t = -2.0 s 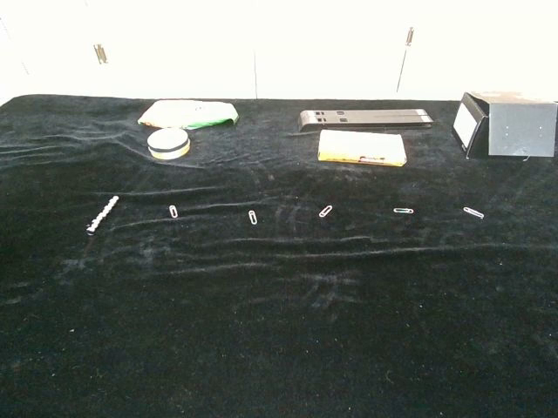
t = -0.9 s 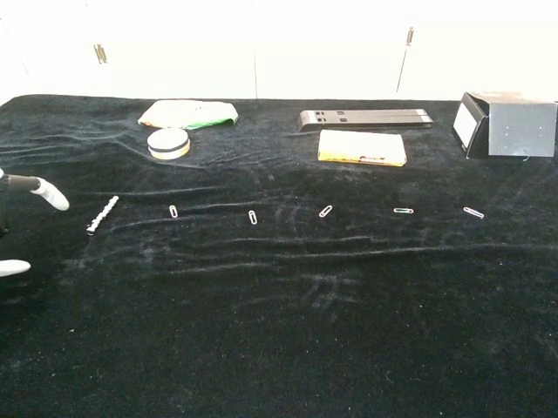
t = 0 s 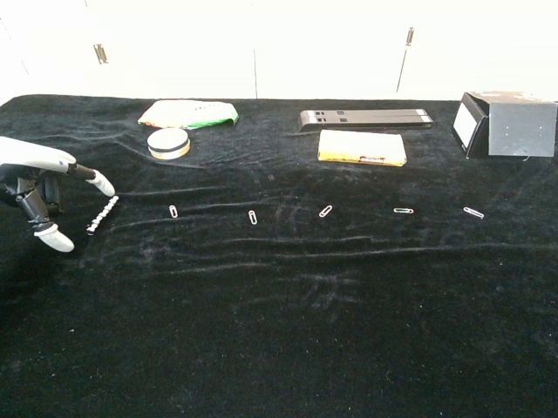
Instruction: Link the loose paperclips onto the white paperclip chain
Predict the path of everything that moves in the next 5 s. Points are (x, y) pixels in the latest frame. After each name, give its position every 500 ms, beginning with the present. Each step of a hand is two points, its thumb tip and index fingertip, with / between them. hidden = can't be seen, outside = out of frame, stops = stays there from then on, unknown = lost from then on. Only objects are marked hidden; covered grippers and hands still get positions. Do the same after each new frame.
silvery white beaded chain: (103, 214) (103, 214) (114, 219) (115, 226) (115, 226) (115, 226) (115, 226) (115, 226) (115, 226) (113, 226) (108, 214)
left robot hand: (73, 248)/(113, 195) (61, 256)/(105, 207) (75, 266)/(123, 213) (76, 259)/(126, 203) (126, 228)/(136, 206) (135, 222)/(139, 206) (137, 225)/(139, 213) (135, 230)/(137, 219) (132, 230)/(133, 222) (130, 228)/(129, 222) (126, 216)/(123, 210)

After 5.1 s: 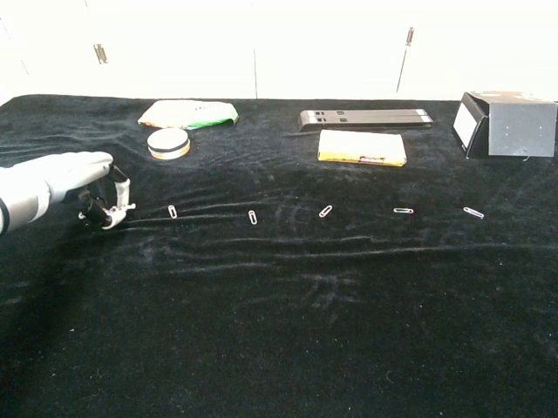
silvery white beaded chain: (107, 211) (133, 178) (196, 183) (206, 198) (198, 198) (199, 199) (225, 217) (265, 247) (289, 254) (290, 245) (290, 245)
small paperclip: (173, 212) (173, 212) (173, 212) (173, 212) (173, 212) (176, 211) (180, 211) hidden hidden hidden (261, 246)
left robot hand: (125, 213)/(122, 207) (152, 176)/(147, 170) (212, 183)/(210, 176) (222, 198)/(220, 191) (214, 198)/(211, 191) (215, 199)/(213, 192) (242, 219)/(240, 211) (282, 252)/(279, 244) (306, 260)/(304, 252) (297, 277)/(320, 189) (209, 193)/(223, 95)

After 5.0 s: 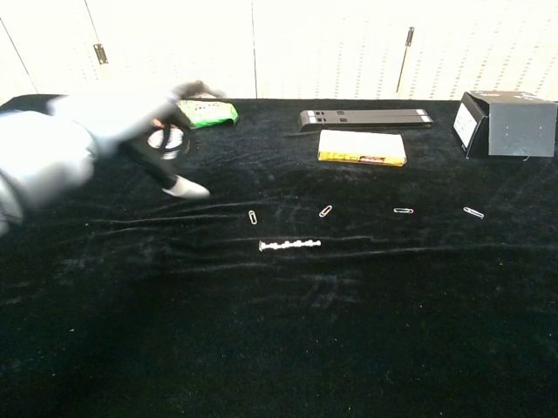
right robot hand: outside outside (483, 215)/(459, 169) (361, 233)/(350, 203) (327, 244)/(326, 227) (313, 247)/(312, 232) (302, 251)/(301, 238) (300, 247)/(301, 239) stops

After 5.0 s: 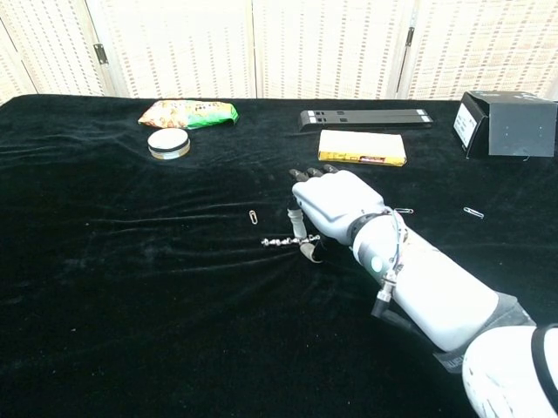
silvery white beaded chain: (291, 240) (299, 225) (341, 187) (392, 177) (379, 194) (357, 204) (345, 201) (357, 194) (423, 171) (500, 181) (524, 199)
small paperclip: (263, 242) (271, 227) (311, 190) (363, 182) (355, 201) (335, 211) (324, 208) (336, 200) (394, 176) (468, 182) (491, 200)
small paperclip: hidden (326, 211) (326, 211) (326, 211) (326, 211) (324, 209) (319, 206) (333, 198) (395, 177) (466, 184) (488, 202)
right robot hand: (302, 245)/(302, 238) (311, 228)/(310, 221) (352, 192)/(352, 184) (403, 180)/(403, 172) (392, 193)/(390, 188) (371, 202)/(368, 197) (359, 200)/(356, 194) (371, 194)/(369, 187) (435, 173)/(434, 165) (510, 185)/(510, 178) (532, 204)/(533, 197)

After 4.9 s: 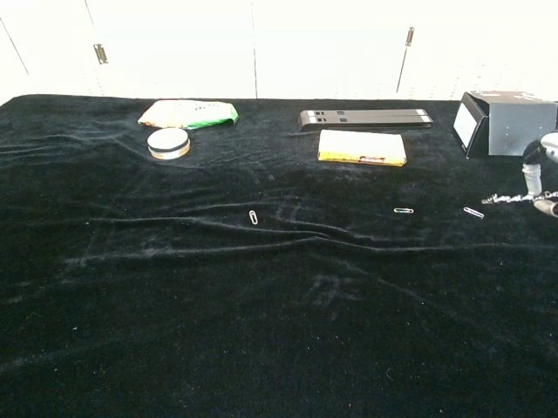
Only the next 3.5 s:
silvery white beaded chain: (527, 198) (515, 201) (515, 196) (534, 215) (533, 249) (518, 270) (503, 280) (503, 280)
small paperclip: (493, 199) (482, 201) (481, 193) (497, 211) (494, 246) (480, 269) (469, 281) (469, 281)
small paperclip: (491, 201) (482, 203) (484, 196) (501, 213) (498, 249) (486, 275) (477, 290) (477, 290)
small paperclip: (473, 212) (476, 210) (480, 203) (500, 223) (496, 258) (488, 280) (486, 291) (486, 291)
right robot hand: (534, 202)/(535, 195) (524, 206)/(525, 198) (524, 201)/(526, 193) (548, 219)/(548, 211) (546, 255)/(546, 246) (543, 275)/(522, 221) (544, 281)/(499, 176) outside

